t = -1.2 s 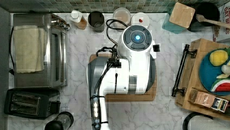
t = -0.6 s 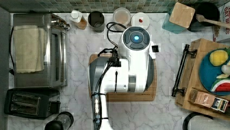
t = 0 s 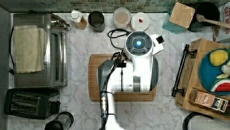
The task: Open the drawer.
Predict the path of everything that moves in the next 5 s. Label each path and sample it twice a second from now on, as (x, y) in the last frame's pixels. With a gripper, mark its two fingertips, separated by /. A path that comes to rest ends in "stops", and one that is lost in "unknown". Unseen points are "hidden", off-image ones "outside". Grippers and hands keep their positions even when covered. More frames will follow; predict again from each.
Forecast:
wooden drawer with black handle: (186, 72) (186, 72) (186, 72) (186, 72) (186, 72) (186, 72) (186, 72) (186, 72) (186, 72) (185, 71) (180, 70)
gripper: (147, 61)/(130, 55) (163, 58)/(146, 53) (180, 62)/(164, 57) (187, 67)/(171, 62) (189, 66)/(173, 62) (188, 65)/(173, 60) (188, 67)/(173, 61) (189, 67)/(174, 61) (184, 67)/(170, 61) (182, 67)/(168, 61) (175, 64)/(162, 57)

